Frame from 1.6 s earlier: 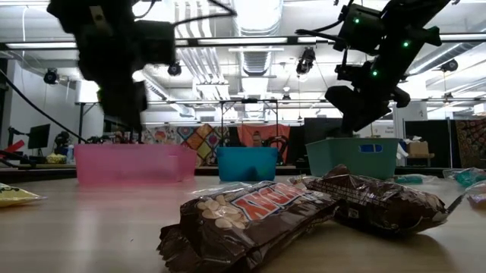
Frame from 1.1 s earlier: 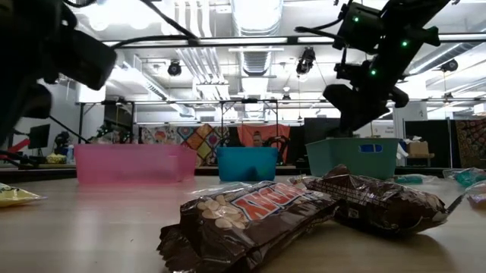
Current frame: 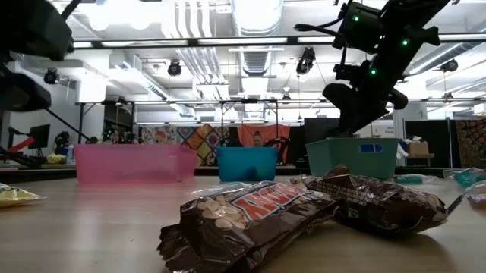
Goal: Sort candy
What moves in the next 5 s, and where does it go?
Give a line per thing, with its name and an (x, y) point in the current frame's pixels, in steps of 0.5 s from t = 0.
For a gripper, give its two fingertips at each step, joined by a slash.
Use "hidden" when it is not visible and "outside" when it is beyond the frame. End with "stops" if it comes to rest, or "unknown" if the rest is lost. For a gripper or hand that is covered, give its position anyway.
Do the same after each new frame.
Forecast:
yellow candy packet: (11, 195) (48, 159) (85, 122) (136, 96) (222, 107) (243, 118) (244, 130) (244, 133) (245, 140) hidden hidden
robot's left gripper: outside outside outside (141, 100)/(141, 100) (221, 107)/(221, 107) (245, 122)/(245, 122) (244, 129)/(245, 129) (239, 132)/(243, 132) (235, 131)/(244, 130) (235, 113)/(244, 112) (232, 86)/(236, 81)
robot's right gripper: (341, 132)/(351, 130) (341, 132)/(351, 131) (341, 133)/(351, 132) (340, 131)/(349, 130) (334, 106)/(342, 108) (334, 97)/(342, 100) (334, 97)/(342, 101) (333, 97)/(341, 101) (333, 97)/(341, 101) (333, 97)/(341, 102) (341, 87)/(348, 99)

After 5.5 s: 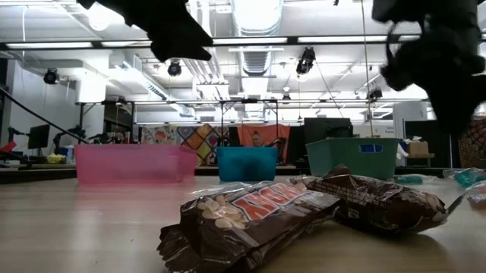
teal candy in clear wrapper: (468, 177) (468, 177) (463, 179) (407, 137) (352, 95) (334, 113) hidden hidden hidden hidden hidden
robot's left gripper: (209, 57)/(211, 44) (207, 60)/(208, 48) (206, 60)/(208, 49) (206, 61)/(208, 49) (206, 60)/(208, 48) (206, 60)/(208, 45) (205, 58)/(207, 44) (204, 60)/(205, 45) (203, 60)/(204, 45) (142, 84)/(139, 63) (16, 119)/(6, 105)
robot's right gripper: (449, 132)/(459, 137) (475, 167)/(483, 161) (478, 179)/(479, 178) (461, 160)/(461, 160) (353, 90)/(353, 90) (329, 103)/(329, 103) (346, 137)/(346, 137) (344, 142)/(344, 142) (345, 143)/(343, 140) (341, 120)/(343, 117) (334, 81)/(336, 81)

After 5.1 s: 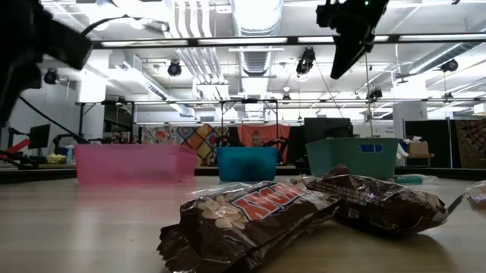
brown chocolate bar: hidden hidden hidden hidden hidden (97, 98) (132, 128) (141, 151) (143, 162) (143, 166) (144, 172)
robot's left gripper: outside outside outside outside (15, 121)/(13, 121) (129, 97)/(129, 97) (151, 128)/(151, 128) (150, 150)/(149, 150) (155, 152)/(151, 152) (153, 137)/(148, 137) (178, 103)/(177, 101)
robot's right gripper: (334, 77)/(336, 78) (328, 74)/(329, 75) (328, 78)/(329, 79) (328, 78)/(329, 79) (332, 76)/(333, 77) (357, 57)/(355, 61) (395, 48)/(390, 54) (426, 70)/(422, 76) (432, 68)/(429, 75) (449, 65)/(448, 73) outside

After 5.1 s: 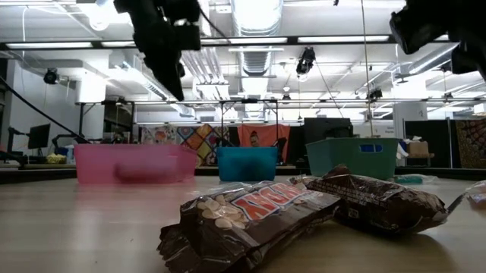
yellow candy packet: hidden hidden hidden hidden hidden hidden (386, 72) (331, 86) (257, 105) hidden hidden
yellow candy packet: (480, 199) (480, 199) (480, 199) (478, 198) (476, 198) (469, 198) stops
robot's left gripper: (180, 99)/(179, 97) (174, 74)/(173, 71) (171, 61)/(169, 59) (172, 61)/(171, 58) (174, 61)/(173, 58) (174, 60)/(173, 58) (174, 61)/(174, 58) (163, 56)/(162, 52) (107, 70)/(104, 67) (83, 67)/(79, 62) (80, 67)/(76, 62)
robot's right gripper: outside outside outside outside outside outside (453, 87)/(453, 87) (308, 85)/(308, 85) (259, 111)/(259, 111) (257, 133)/(257, 133) (254, 136)/(258, 135)

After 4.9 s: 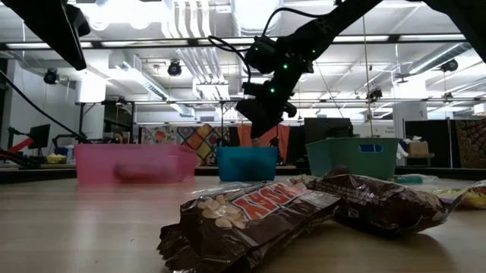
teal candy in clear wrapper: (229, 191) (229, 191) (229, 191) (229, 191) (229, 191) (229, 191) (235, 188) (256, 130) (280, 71) (295, 43) (298, 46)
robot's left gripper: (81, 67)/(77, 62) (52, 66)/(48, 58) (61, 60)/(54, 50) (145, 66)/(129, 59) (215, 118)/(196, 119) (232, 191)/(213, 195) (222, 198)/(217, 199) (252, 129)/(252, 129) (267, 72)/(267, 72) (285, 47)/(285, 47) (288, 49)/(288, 49)
robot's right gripper: (255, 136)/(258, 135) (255, 123)/(259, 123) (288, 91)/(289, 93) (369, 61)/(362, 69) (409, 23)/(394, 44) (435, 38)/(419, 61) (412, 41)/(399, 60) outside/(328, 17) (312, 17)/(308, 22) (305, 24)/(304, 28) (300, 34)/(300, 36)

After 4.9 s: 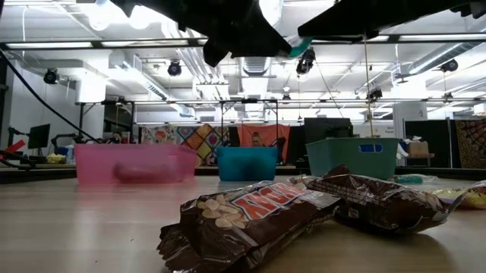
teal candy in clear wrapper: (298, 46) (299, 46) (304, 57) (324, 101) (332, 130) hidden hidden hidden hidden hidden hidden
robot's left gripper: (288, 50)/(288, 50) (289, 45)/(290, 45) (281, 54)/(288, 48) (224, 93)/(231, 89) (182, 117)/(188, 116) (130, 137)/(128, 133) outside outside outside (115, 58)/(114, 58) outside
robot's right gripper: (300, 34)/(300, 36) (300, 36)/(300, 36) (302, 38)/(302, 38) (332, 98)/(332, 98) (336, 120)/(337, 120) (334, 119)/(340, 120) (334, 119)/(340, 120) (333, 120)/(339, 120) (332, 121)/(338, 121) (324, 86)/(327, 89) (300, 8)/(297, 16)

